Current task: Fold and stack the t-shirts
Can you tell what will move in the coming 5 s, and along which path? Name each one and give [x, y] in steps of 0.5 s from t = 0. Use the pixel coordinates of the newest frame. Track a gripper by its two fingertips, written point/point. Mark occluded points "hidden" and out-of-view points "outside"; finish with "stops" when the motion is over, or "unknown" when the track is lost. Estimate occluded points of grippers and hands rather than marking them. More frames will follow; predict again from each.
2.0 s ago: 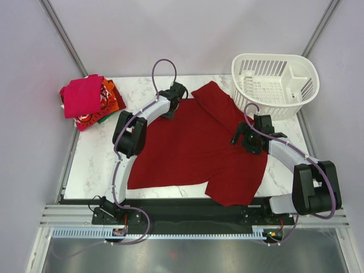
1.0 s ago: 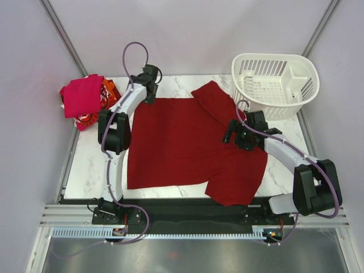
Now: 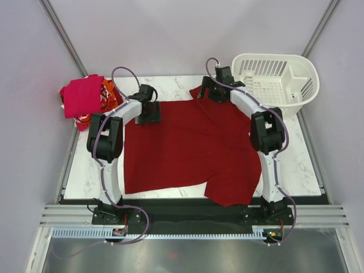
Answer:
dark red t-shirt: [195, 146] [192, 143] [191, 142] [191, 142] [191, 142] [191, 142] [191, 141] stops
robot's left gripper: [144, 124]/[158, 123] [134, 126]/[149, 124] [131, 115]/[147, 113] [128, 141]/[147, 134] [135, 184]/[151, 173] [131, 191]/[145, 181] [137, 182]/[139, 180] [137, 171]/[137, 171] [139, 165]/[139, 165] [140, 168]/[140, 168] [144, 170]/[144, 170]
robot's right gripper: [200, 96]/[215, 100] [202, 89]/[216, 94] [204, 81]/[217, 87] [198, 72]/[214, 76] [212, 146]/[229, 150] [219, 151]/[236, 154] [221, 155]/[238, 158] [222, 172]/[241, 177] [222, 198]/[242, 201] [229, 195]/[238, 197] [234, 191]/[234, 191]

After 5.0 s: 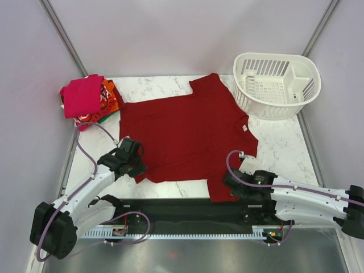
dark red t-shirt: [192, 139] [188, 135] [188, 129] [189, 123] [189, 122] stops
robot's left gripper: [145, 170]/[145, 170] [145, 170]/[145, 170] [144, 149]/[144, 149] [140, 136]/[140, 136] [124, 128]/[137, 127] [120, 152]/[135, 151] [127, 148]/[142, 149] [130, 145]/[135, 146] [116, 135]/[118, 135] [112, 145]/[123, 141] [127, 158]/[136, 152]
robot's right gripper: [234, 190]/[234, 190] [229, 166]/[229, 166] [228, 129]/[228, 129] [217, 110]/[217, 110] [209, 98]/[227, 98] [235, 126]/[254, 131] [230, 131]/[247, 136] [228, 133]/[245, 139] [227, 134]/[243, 140] [228, 134]/[244, 140] [238, 135]/[248, 140]

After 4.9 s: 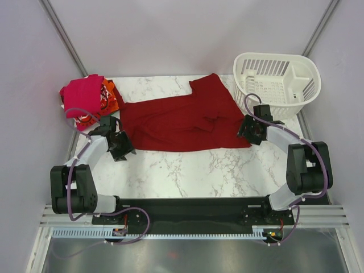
dark red t-shirt: [187, 120] [188, 121] [198, 128] [201, 130] [201, 130] [201, 130] [200, 130] [201, 134] [201, 139] [201, 145] [201, 145]
robot's left gripper: [126, 159]/[135, 153] [128, 155]/[137, 149] [125, 154]/[134, 148] [136, 169]/[144, 164] [135, 161]/[142, 157] [138, 157]/[143, 155] [138, 148]/[138, 148] [133, 156]/[133, 156] [129, 170]/[136, 166] [135, 167]/[141, 164] [156, 169]/[167, 170]
robot's right gripper: [237, 135]/[249, 141] [242, 143]/[242, 143] [269, 148]/[269, 148] [263, 152]/[263, 152] [261, 152]/[261, 152] [260, 152]/[260, 152] [262, 151]/[262, 151] [274, 147]/[274, 147] [274, 149]/[279, 156] [249, 132]/[262, 143] [238, 135]/[251, 144]

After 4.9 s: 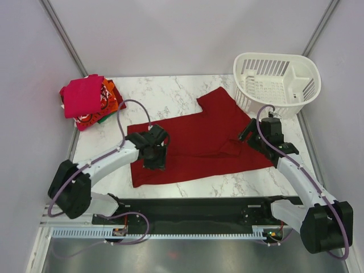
robot's left gripper: [154, 169]/[164, 169] [160, 163]/[168, 165] [157, 162]/[160, 163] [154, 163]/[156, 164] [156, 164]/[156, 164] [135, 150]/[139, 151] [116, 150]/[131, 153] stops
robot's right gripper: [239, 135]/[252, 143] [237, 139]/[250, 147] [236, 140]/[250, 147] [237, 140]/[250, 148] [237, 140]/[251, 148] [236, 138]/[249, 145] [231, 144]/[242, 149] [230, 147]/[237, 150] [232, 147]/[232, 147] [231, 144]/[239, 147] [231, 150]/[238, 153]

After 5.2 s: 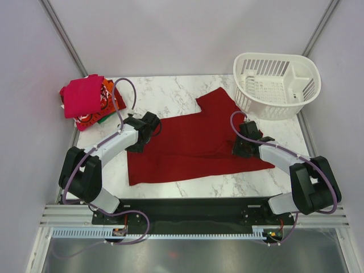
robot's left gripper: [115, 149]/[130, 151] [115, 149]/[130, 151] [115, 149]/[130, 151] [127, 148]/[142, 148] [138, 134]/[152, 132] [130, 148]/[144, 147] [130, 147]/[144, 147] [121, 122]/[132, 121] [123, 123]/[132, 123] [126, 123]/[133, 123] [124, 127]/[134, 126]
robot's right gripper: [232, 152]/[236, 154] [231, 144]/[231, 144] [208, 129]/[221, 132] [204, 99]/[218, 101] [201, 86]/[216, 87] [204, 93]/[218, 94] [210, 92]/[210, 92] [210, 98]/[211, 98] stops

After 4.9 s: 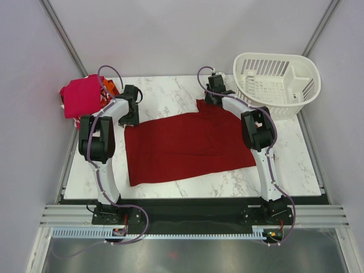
dark red t-shirt: [199, 144] [199, 144] [199, 144] [199, 144] [200, 149] [196, 155] [195, 156] [194, 155] [193, 153] [180, 147] [183, 146]
robot's left gripper: [124, 126]/[134, 126] [127, 128]/[131, 128] [130, 127]/[130, 127] [130, 125]/[130, 125] [128, 136]/[128, 136] [131, 144]/[131, 144] [122, 152]/[133, 151] [128, 145]/[139, 144] [143, 160]/[152, 160] [155, 175]/[162, 176] [176, 179]/[189, 181]
robot's right gripper: [208, 98]/[208, 98] [208, 98]/[208, 98] [208, 99]/[208, 99] [214, 99]/[214, 99] [227, 109]/[227, 109] [238, 137]/[238, 137] [236, 151]/[251, 155] [237, 151]/[254, 157] [224, 146]/[240, 150] [188, 106]/[201, 109] [181, 94]/[194, 97]

